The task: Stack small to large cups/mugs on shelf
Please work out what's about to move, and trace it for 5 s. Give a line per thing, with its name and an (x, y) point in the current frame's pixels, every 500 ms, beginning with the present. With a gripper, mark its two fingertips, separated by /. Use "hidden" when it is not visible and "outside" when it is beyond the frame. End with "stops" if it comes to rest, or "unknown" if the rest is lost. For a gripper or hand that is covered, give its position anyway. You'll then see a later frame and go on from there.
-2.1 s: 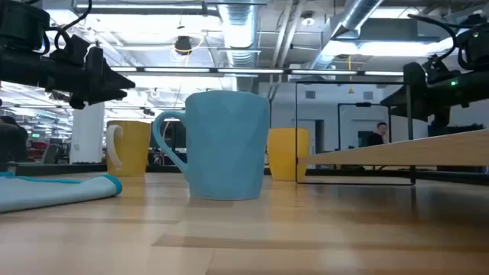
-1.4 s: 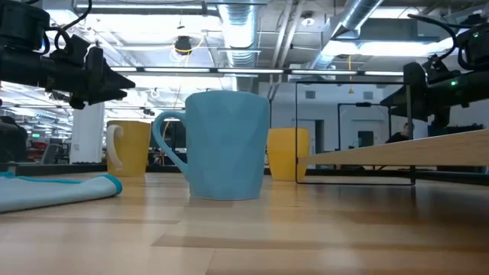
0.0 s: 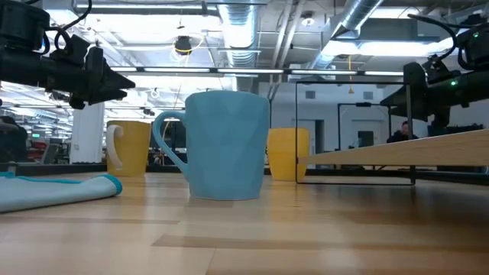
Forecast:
robot's left gripper: (129, 97)/(136, 89) (129, 97)/(136, 89) (135, 89)/(139, 75) (134, 41)/(129, 20) (153, 59)/(152, 44) (149, 77)/(159, 67) (126, 70)/(140, 64) (123, 91)/(142, 87) (102, 112)/(123, 115) (97, 121)/(117, 127) (108, 132)/(128, 136)

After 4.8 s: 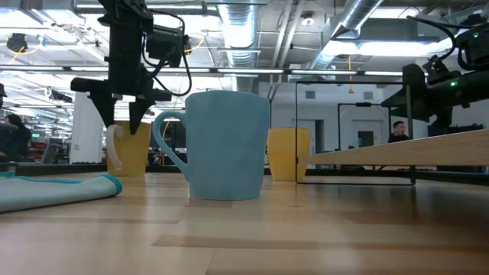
robot's left gripper: (110, 132)/(131, 135) (105, 132)/(122, 135) (106, 132)/(121, 135) (107, 132)/(121, 135) (105, 132)/(120, 135) (106, 133)/(121, 136) (102, 141)/(117, 144) (105, 147)/(120, 150) (108, 138)/(123, 140) (110, 139)/(119, 141) (121, 141)/(125, 141)

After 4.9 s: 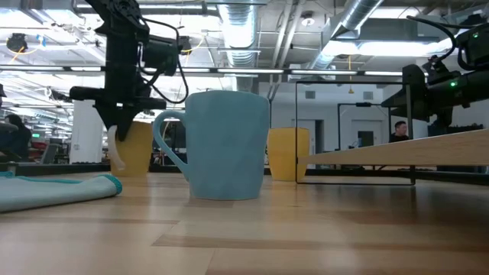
smooth yellow mug with white handle: (131, 149) (150, 148) (169, 141) (187, 133) (214, 103) (257, 55) (308, 42) (356, 55) (368, 90) (370, 100) (372, 105)
robot's left gripper: (115, 140)/(119, 141) (130, 142)/(133, 142) (151, 140)/(152, 139) (169, 132)/(170, 132) (184, 112)/(185, 111) (229, 40)/(229, 37) (283, 42)/(284, 40) (330, 48)/(330, 45) (336, 91)/(337, 89) (336, 106)/(337, 105) (334, 107)/(338, 104)
robot's right gripper: (387, 109)/(397, 118) (387, 109)/(397, 118) (387, 109)/(397, 118) (387, 109)/(397, 118) (387, 109)/(397, 118) (387, 109)/(397, 118) (386, 114)/(396, 124) (385, 120)/(396, 129) stops

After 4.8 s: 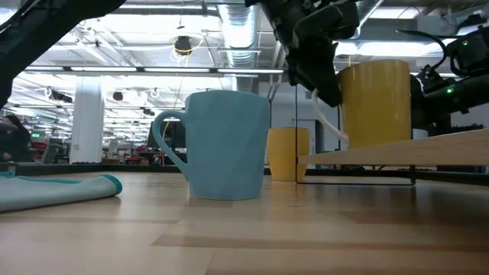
smooth yellow mug with white handle: (372, 105) (373, 105) (374, 105) (364, 106) (357, 106) stops
wooden shelf with black wire frame: (405, 141) (405, 141) (405, 141) (396, 141) (389, 141) stops
robot's left gripper: (336, 106)/(337, 105) (335, 107)/(341, 103) (333, 109)/(339, 102) (304, 119)/(316, 105) (256, 108)/(263, 90) (257, 108)/(263, 105) (276, 108)/(285, 102) (263, 109)/(270, 98) (269, 109)/(277, 98) (273, 108)/(282, 97) (266, 108)/(275, 96)

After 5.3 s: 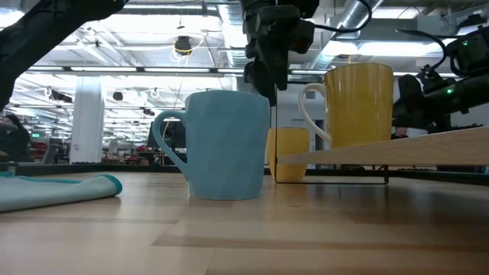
smooth yellow mug with white handle: (355, 106) (355, 106) (367, 108) stops
wooden shelf with black wire frame: (387, 141) (387, 141) (398, 141) stops
robot's left gripper: (271, 106)/(280, 91) (272, 107)/(282, 95) (290, 103)/(303, 89) (248, 111)/(258, 106) (253, 93)/(258, 82) (251, 76)/(241, 55) (262, 100)/(252, 84) (267, 106)/(256, 93) (268, 116)/(256, 111) (274, 115)/(269, 111) (267, 120)/(265, 118)

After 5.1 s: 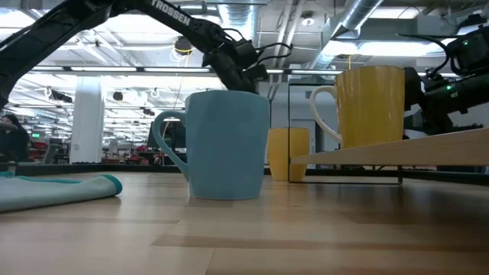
faceted yellow mug: (287, 154) (287, 154) (287, 154) (287, 154) (287, 154) (287, 154) (289, 154) (290, 154) (291, 153) (293, 153) (300, 154)
robot's left gripper: (265, 120)/(263, 120) (272, 108)/(265, 100) (272, 126)/(262, 123) (274, 127)/(260, 123) (276, 127)/(263, 124) (277, 129)/(264, 126) (279, 133)/(267, 127) (279, 139)/(267, 132) (281, 139)/(270, 135) (278, 141)/(266, 135) (273, 140)/(260, 136)

